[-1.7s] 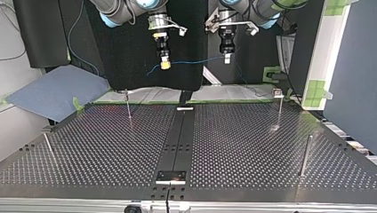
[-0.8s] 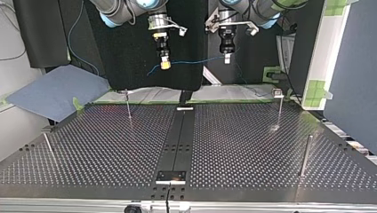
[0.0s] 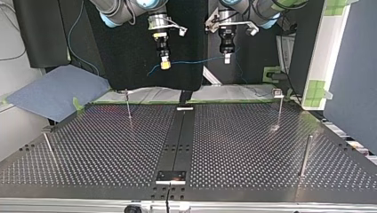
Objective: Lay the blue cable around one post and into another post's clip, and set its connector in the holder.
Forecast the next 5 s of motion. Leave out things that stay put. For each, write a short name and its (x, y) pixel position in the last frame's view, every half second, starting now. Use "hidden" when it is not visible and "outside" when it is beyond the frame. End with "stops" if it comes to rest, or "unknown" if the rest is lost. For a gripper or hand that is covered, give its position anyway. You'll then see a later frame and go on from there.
blue cable: (213, 58) (213, 58) (215, 58) (216, 57) (215, 59) (214, 62) (212, 73) (215, 83) (223, 90) (232, 96) (240, 100)
robot's left gripper: (227, 62) (227, 62) (227, 63) (227, 63) (227, 63) (229, 69) (230, 78) (239, 91) (253, 99) (273, 104) (296, 110)
robot's right gripper: (166, 64) (166, 64) (172, 58) (172, 57) (172, 57) (168, 65) (162, 72) (166, 83) (169, 91) (177, 96) (182, 99)

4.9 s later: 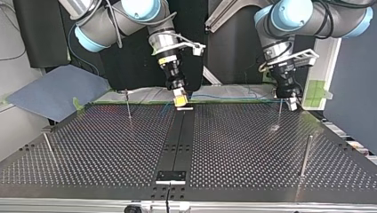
blue cable: (239, 99) (247, 106) (256, 116) (263, 123) (263, 129) (261, 132) (258, 134) (253, 137) (249, 137) stops
robot's left gripper: (293, 108) (310, 123) (333, 134) (358, 149) (353, 161) (353, 166) (347, 164) (335, 161) (330, 157) (326, 157) (319, 158)
robot's right gripper: (181, 99) (185, 104) (189, 108) (191, 113) (188, 118) (185, 120) (182, 121) (174, 123) (169, 122) (169, 120) (169, 119)

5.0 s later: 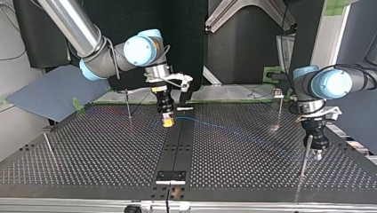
blue cable: (247, 137) (247, 136) (246, 134) (243, 130) (240, 127) (238, 123) (236, 118) (234, 114) (231, 121) (229, 120) (227, 120)
robot's left gripper: (319, 158) (314, 151) (300, 144) (294, 139) stops
robot's right gripper: (169, 119) (168, 115) (162, 108) (152, 99) (140, 92) (133, 77) (129, 61) (118, 62) (105, 66) (93, 66) (88, 62)

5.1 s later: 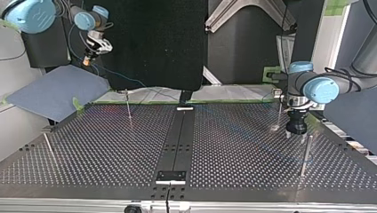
blue cable: (227, 120) (231, 114) (233, 114) (237, 109) stops
robot's left gripper: (296, 139) (296, 139) (296, 139) (297, 139) (297, 139) (298, 136) (304, 132) (308, 115) (336, 126) (356, 142) (363, 138)
robot's right gripper: (89, 62) (99, 61) (99, 71) (100, 75) (99, 76) (101, 76) (103, 76) (104, 76) stops

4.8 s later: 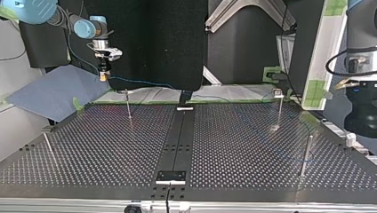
robot's left gripper: (368, 148) (344, 123) (323, 114) (315, 111) (317, 116) (324, 113) (330, 108) (329, 108) (323, 113) (303, 107) (276, 97)

